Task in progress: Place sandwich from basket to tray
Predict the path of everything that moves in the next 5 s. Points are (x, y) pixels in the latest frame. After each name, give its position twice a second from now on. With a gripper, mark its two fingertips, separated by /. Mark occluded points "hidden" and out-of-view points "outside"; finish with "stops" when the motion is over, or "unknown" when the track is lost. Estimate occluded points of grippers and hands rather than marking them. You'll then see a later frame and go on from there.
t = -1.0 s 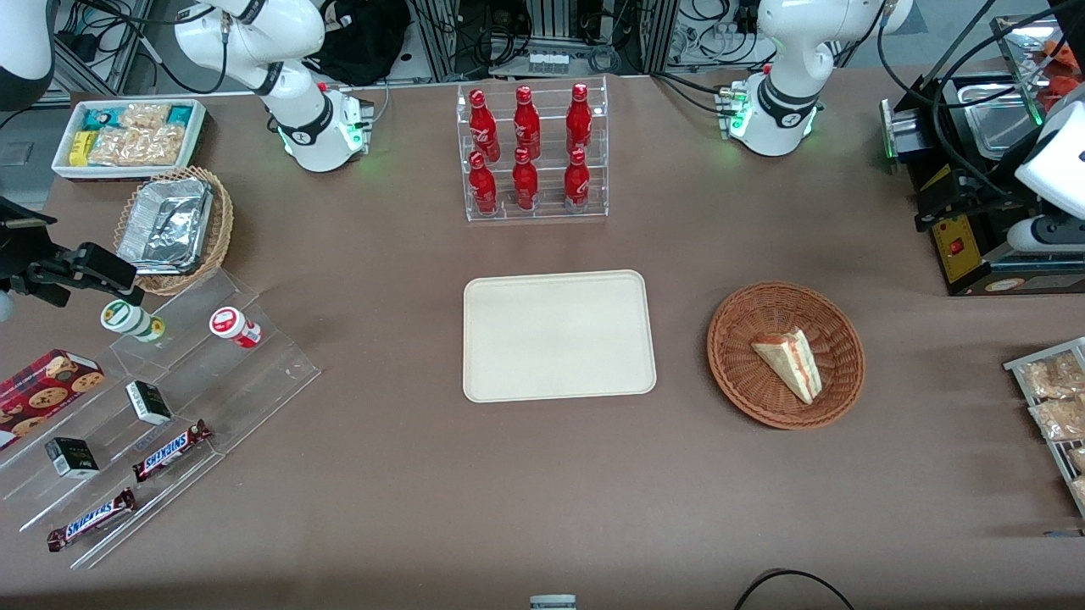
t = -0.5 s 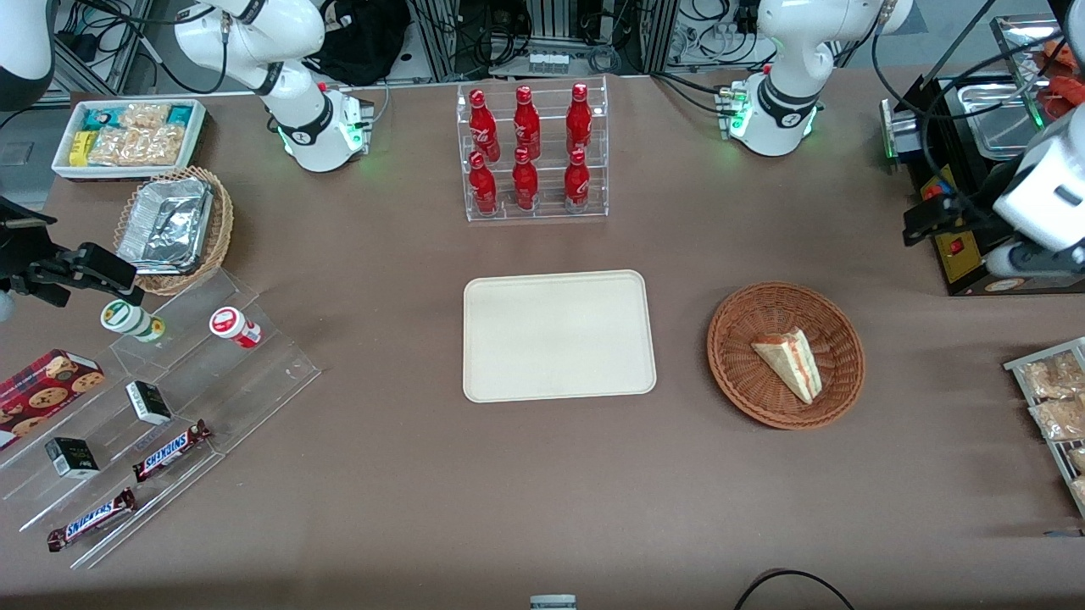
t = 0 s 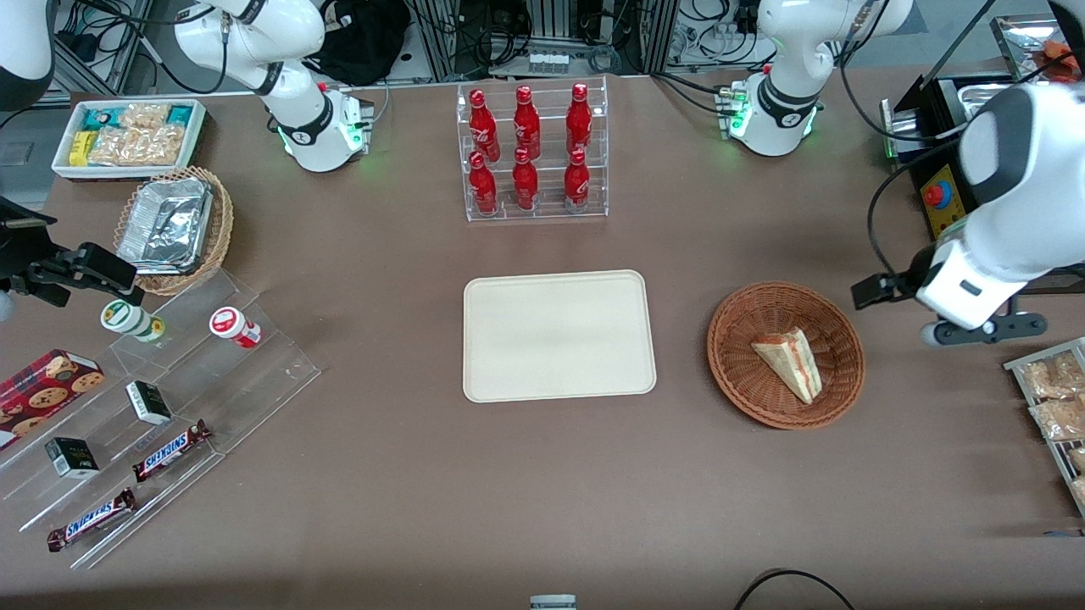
triangular sandwich: (790, 363) (790, 363) (790, 363) (790, 363) (791, 365) (786, 347) (691, 333) (623, 318) (578, 324) (561, 325) (558, 320)
gripper: (858, 305)/(916, 297) (806, 332)/(847, 307) (786, 341)/(823, 316) (775, 354)/(810, 331) (789, 357)/(801, 348) (781, 334)/(792, 328) (684, 307)/(693, 304) (617, 287)/(625, 286) (566, 299)/(574, 299) (557, 308)/(564, 307) (551, 304)/(564, 303)

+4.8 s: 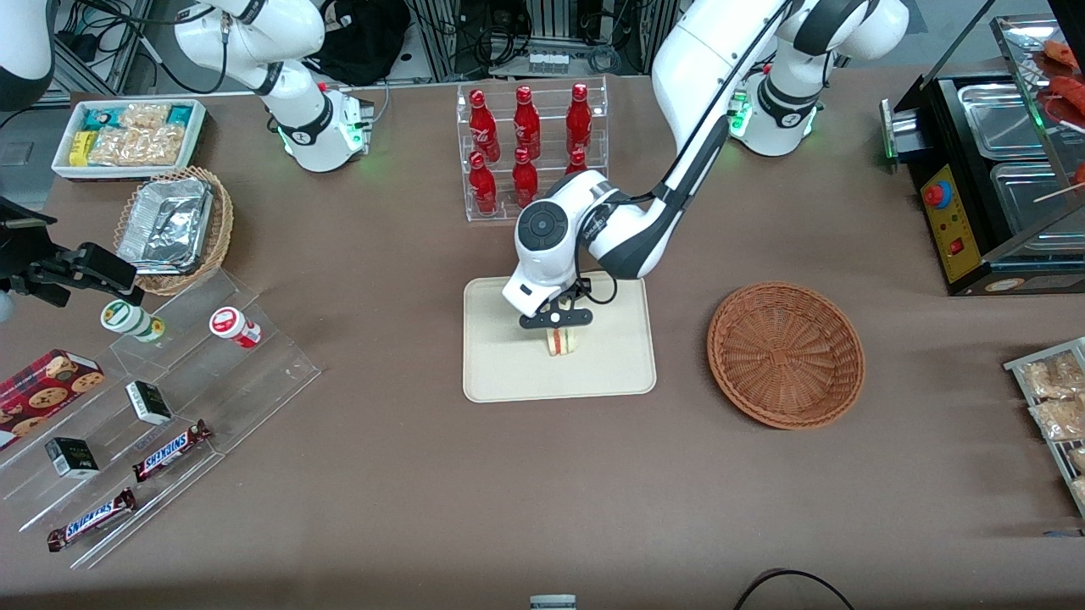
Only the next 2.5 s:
gripper: (554, 304)/(561, 303) (537, 308)/(572, 304) (613, 304)/(665, 284) (755, 267)/(814, 246) (847, 235)/(912, 222) (880, 233)/(948, 223)

